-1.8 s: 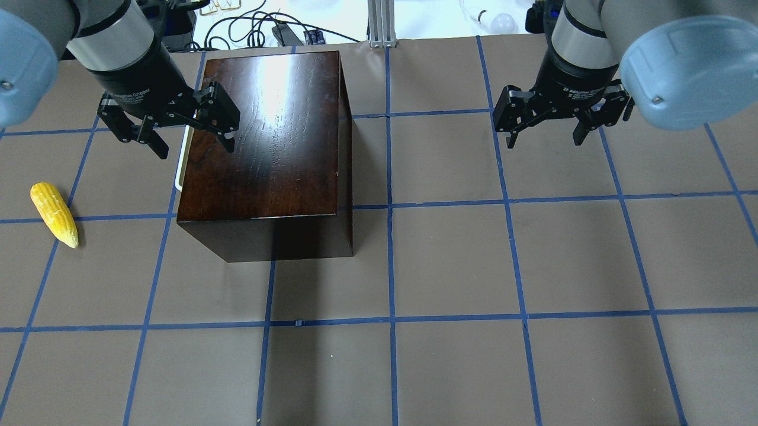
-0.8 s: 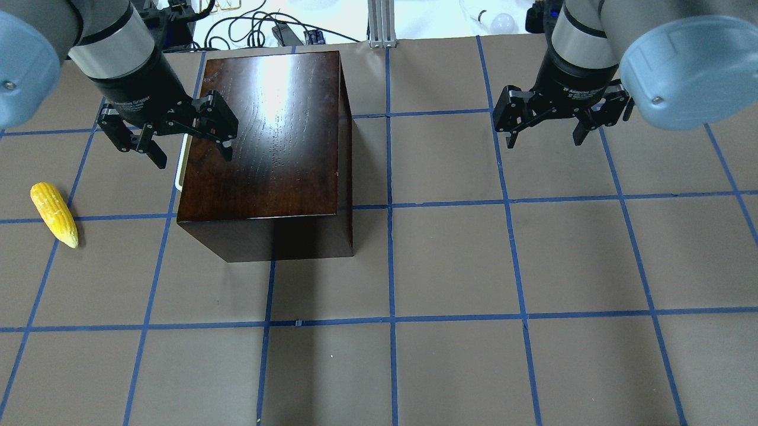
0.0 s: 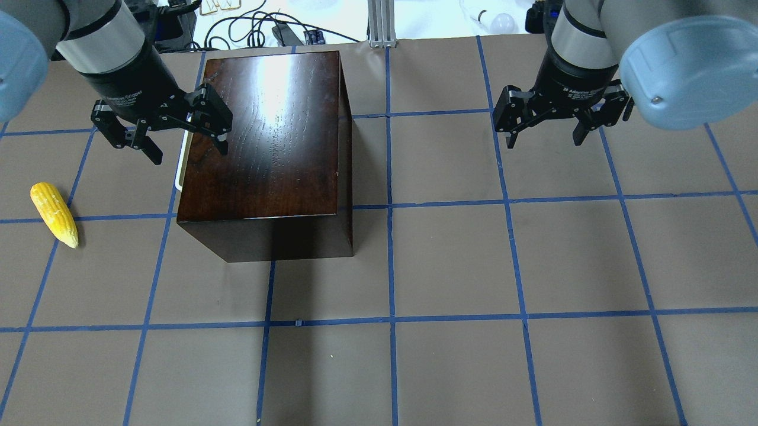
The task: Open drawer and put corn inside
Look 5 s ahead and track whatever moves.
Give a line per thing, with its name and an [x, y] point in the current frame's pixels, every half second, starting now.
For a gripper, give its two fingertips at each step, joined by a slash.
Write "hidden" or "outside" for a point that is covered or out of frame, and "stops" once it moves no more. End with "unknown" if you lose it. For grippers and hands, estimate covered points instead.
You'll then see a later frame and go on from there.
robot's left gripper: [165, 160]/[225, 151] [166, 166]/[225, 157] [166, 165]/[225, 156] [144, 163]/[204, 157] [79, 156]/[138, 148] [77, 147]/[125, 142] [113, 150]/[152, 145] [138, 155]/[172, 149] [154, 158]/[185, 152] [161, 161]/[191, 155] [167, 161]/[197, 156]

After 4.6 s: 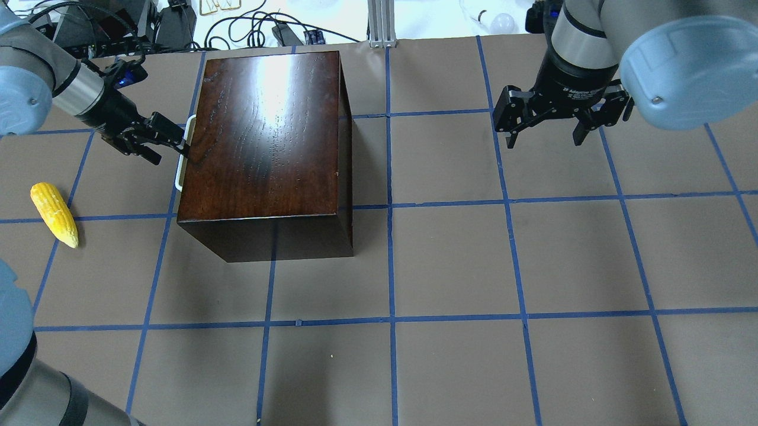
wooden drawer with white handle: [252, 154] [252, 154] [252, 154] [247, 154] [239, 154] [231, 155] [218, 156] [205, 156] [192, 156] stops
robot's left gripper: [162, 161]/[192, 155] [167, 161]/[197, 156] [166, 158]/[196, 153] [163, 155]/[192, 151] [154, 154]/[183, 152] [145, 152]/[173, 151] [131, 147]/[159, 148] [113, 148]/[141, 151] [103, 146]/[130, 151] [88, 144]/[118, 147] [31, 148]/[71, 144]

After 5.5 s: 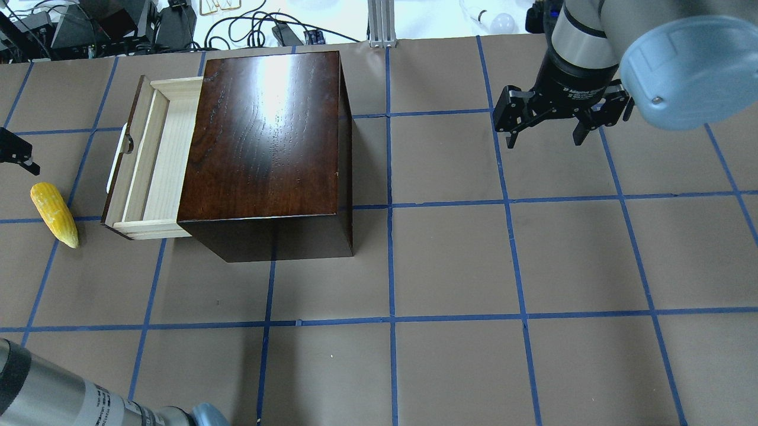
yellow corn cob: [55, 214] [55, 214] [55, 214] [55, 214] [55, 216] [42, 198] [35, 162] [48, 116] [97, 106] [130, 108] [143, 125]
robot's left gripper: outside/[37, 171] [14, 207]/[55, 189] [31, 215]/[69, 197] [36, 217]/[74, 200] [50, 215]/[68, 207] [39, 198]/[50, 193] [28, 153]/[39, 149] [42, 111]/[54, 109] [91, 90]/[103, 90] [135, 106]/[146, 107] [152, 131]/[162, 131]

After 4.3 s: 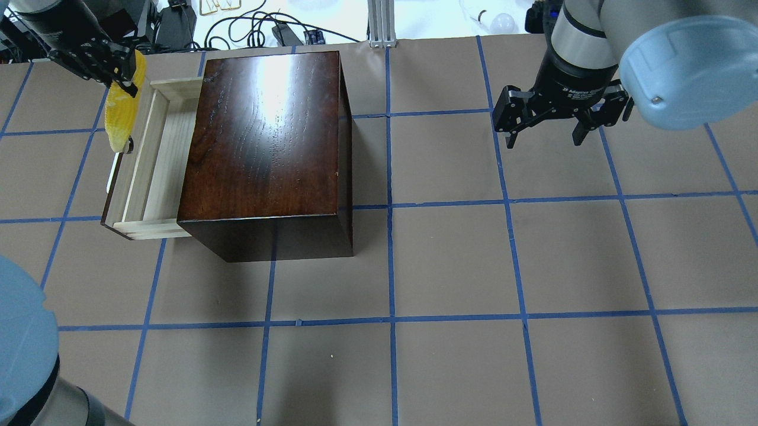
yellow corn cob: [124, 101] [138, 117] [151, 134] [162, 148] [164, 153] stops
robot's left gripper: [121, 94]/[132, 94] [145, 122]/[156, 122] [157, 137]/[167, 137] [161, 143]/[173, 143] [152, 141]/[185, 140] [149, 127]/[189, 125] [146, 94]/[191, 93] [199, 92]/[251, 94] [216, 115]/[272, 118] [205, 141]/[262, 144] [183, 152]/[240, 151]

